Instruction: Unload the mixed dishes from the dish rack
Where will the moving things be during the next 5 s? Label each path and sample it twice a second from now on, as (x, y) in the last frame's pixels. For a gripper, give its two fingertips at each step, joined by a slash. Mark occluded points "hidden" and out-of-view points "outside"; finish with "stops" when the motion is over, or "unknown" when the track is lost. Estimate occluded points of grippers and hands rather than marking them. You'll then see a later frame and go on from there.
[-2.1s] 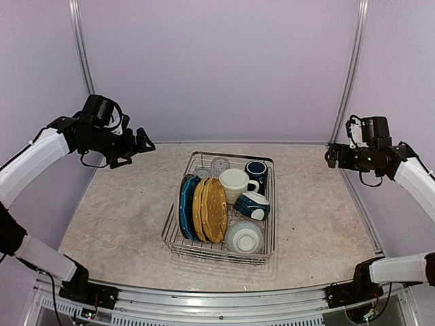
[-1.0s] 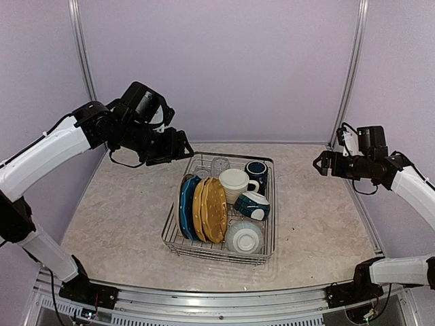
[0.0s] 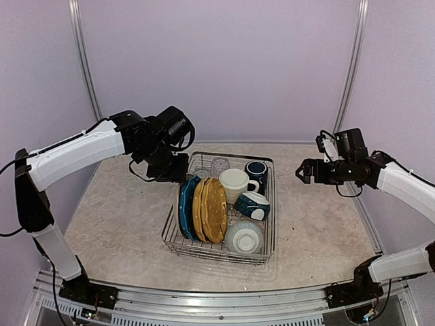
cream plate with bird pattern: (186, 206) (186, 206) (186, 206) (185, 205) (180, 189) (173, 174) (151, 155) (125, 150) (121, 160) (125, 166) (125, 167)
robot's left gripper: (175, 179)/(185, 180) (172, 185)/(186, 186) (177, 188)/(184, 188) (176, 184)/(180, 185) (170, 169)/(173, 170) (161, 154)/(164, 154) (135, 138)/(138, 137) (97, 146)/(98, 145) (102, 166)/(102, 164) (109, 169)/(109, 168) (104, 178)/(111, 161)
robot's right gripper: (296, 173)/(319, 175) (285, 175)/(309, 176) (238, 170)/(260, 173) (239, 168)/(262, 171) (240, 167)/(263, 170) (240, 166)/(264, 169) (241, 166)/(265, 169) (243, 167)/(268, 169) (246, 166)/(271, 168) stops

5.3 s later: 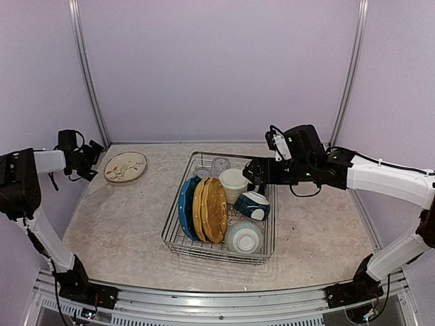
robot's left gripper: (96, 172)/(105, 151) (114, 164)/(127, 144) (134, 167)/(151, 151) (132, 167)/(150, 152) (131, 164)/(149, 149) (131, 164)/(149, 150) (131, 164)/(149, 150) (130, 163)/(148, 150) (129, 163)/(148, 149) (142, 162)/(162, 147) (151, 161)/(171, 146)
robot's right gripper: (244, 172)/(268, 174) (220, 176)/(238, 180) (204, 183)/(211, 186) (205, 188)/(210, 190) (205, 188)/(211, 191) (208, 189)/(215, 192) (206, 190)/(214, 192) (201, 192)/(207, 194) (206, 195)/(208, 196) (208, 197)/(209, 197) (210, 193)/(211, 193)

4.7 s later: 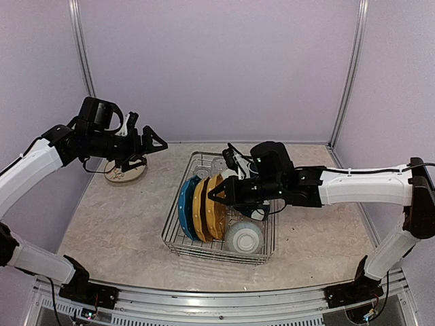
yellow polka-dot plate: (216, 206) (216, 203) (216, 197) (216, 194) (216, 194) (216, 194) (213, 190) (201, 172) (189, 154) (135, 129) (119, 147)
robot's left gripper: (147, 161)/(167, 146) (154, 160)/(174, 146) (164, 159)/(182, 148) (196, 173)/(220, 172) (211, 180)/(234, 183) (209, 186)/(228, 190) (213, 185)/(221, 187) (206, 176)/(215, 178) (177, 150)/(183, 147) (112, 120)/(114, 113) (104, 146)/(105, 140)
robot's right gripper: (210, 194)/(211, 194) (211, 187)/(212, 187) (215, 170)/(216, 170) (218, 166)/(218, 166) (220, 164)/(220, 165) (220, 163)/(220, 164) (219, 156)/(221, 164) (242, 120)/(253, 137) (269, 127)/(291, 136) (265, 145)/(290, 150) (269, 146)/(294, 150)

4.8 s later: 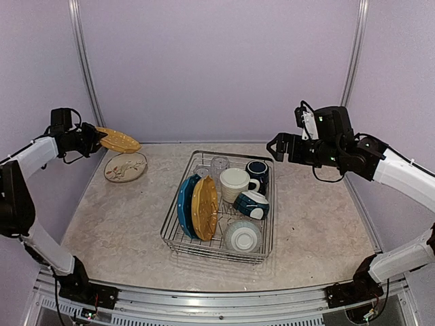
yellow polka-dot plate: (118, 140) (122, 160) (124, 158) (123, 165) stops
robot's left gripper: (104, 140)/(105, 134) (108, 159)/(109, 153) (111, 159)/(112, 153) (108, 174)/(113, 159) (104, 176)/(115, 157) (104, 173)/(116, 154) (106, 163)/(119, 143) (121, 154)/(137, 135) (134, 153)/(148, 136) (133, 162)/(147, 148) (133, 161)/(146, 147)
robot's right gripper: (268, 146)/(294, 151) (273, 141)/(298, 147) (274, 143)/(299, 149) (274, 145)/(299, 151) (280, 139)/(304, 146) (280, 141)/(304, 147) (270, 148)/(292, 154) (216, 169)/(237, 178) (196, 178)/(211, 188) (192, 181)/(201, 188) (194, 181)/(200, 186)

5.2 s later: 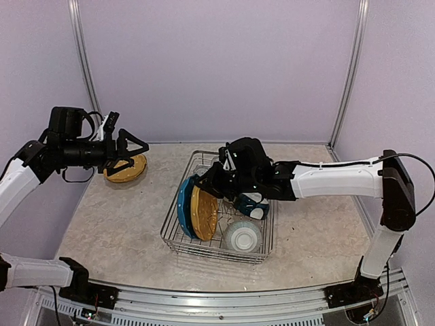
yellow polka-dot plate: (204, 209) (206, 208) (206, 201) (201, 185) (202, 162) (210, 146) (212, 143) (215, 144) (212, 149) (186, 142) (134, 130)
robot's left gripper: (134, 161)/(148, 147) (137, 162)/(151, 148) (144, 163)/(161, 148) (145, 155)/(162, 140) (164, 153)/(183, 143) (196, 137)/(222, 142) (208, 136)/(229, 145) (209, 139)/(222, 144) (208, 141)/(216, 144) (176, 147)/(182, 145) (114, 123)/(115, 117)
robot's right gripper: (195, 183)/(198, 185) (199, 185)/(200, 185) (202, 179)/(202, 179) (202, 164)/(203, 165) (209, 133)/(209, 134) (218, 120)/(218, 120) (220, 116)/(220, 116) (221, 114)/(221, 115) (219, 115)/(220, 118) (215, 90)/(228, 109) (244, 144)/(269, 149)

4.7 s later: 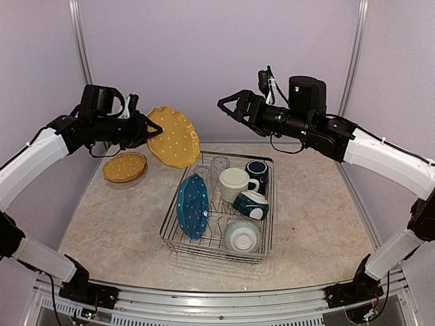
yellow polka-dot plate: (173, 137) (118, 129) (118, 147) (121, 156) (123, 162) stops
robot's left gripper: (157, 134)/(161, 130) (104, 131)/(105, 125) (105, 150)/(106, 144) (111, 162)/(112, 156) (108, 173)/(113, 157) (100, 168)/(109, 149) (108, 148)/(123, 128) (149, 164)/(170, 151) (174, 188)/(200, 187) (179, 189)/(195, 190) (183, 193)/(191, 194)
robot's right gripper: (220, 103)/(239, 116) (250, 153)/(277, 156) (264, 146)/(291, 149) (270, 146)/(297, 150) (269, 151)/(296, 154) (265, 154)/(291, 158) (247, 163)/(272, 166) (226, 171)/(250, 174) (232, 168)/(257, 171) (238, 169)/(262, 173) (238, 168)/(262, 172)

